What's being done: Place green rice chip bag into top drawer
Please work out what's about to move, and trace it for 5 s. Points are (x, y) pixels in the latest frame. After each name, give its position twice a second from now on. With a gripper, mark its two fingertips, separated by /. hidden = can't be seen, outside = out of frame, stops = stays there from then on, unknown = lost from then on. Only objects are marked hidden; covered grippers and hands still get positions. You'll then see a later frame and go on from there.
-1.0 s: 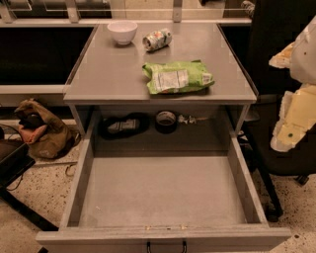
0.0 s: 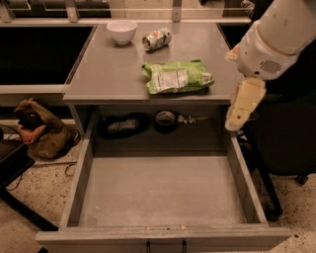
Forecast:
robot gripper: (232, 128)/(227, 57) (204, 118)/(200, 57) (194, 115)/(190, 56) (182, 109)/(176, 54) (170, 103)/(163, 52) (164, 97)/(156, 49) (170, 93)/(163, 47) (181, 93)/(177, 50) (188, 97)/(184, 55) (185, 91)/(184, 66) (190, 89)/(189, 73)

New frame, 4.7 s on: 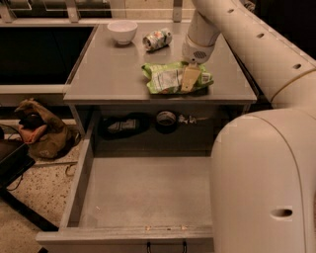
green rice chip bag: (177, 78) (184, 80) (183, 95) (178, 116) (173, 137) (173, 149) (172, 162) (171, 170) (167, 172) stops
robot gripper: (185, 90)/(184, 69) (193, 89)/(191, 76) (193, 103)/(190, 91) (189, 123)/(186, 109) (186, 144)/(182, 128) (185, 156)/(182, 140) (185, 169)/(181, 153) (183, 177)/(179, 162) (179, 178)/(175, 163) (176, 178)/(173, 164) (176, 178)/(173, 163)

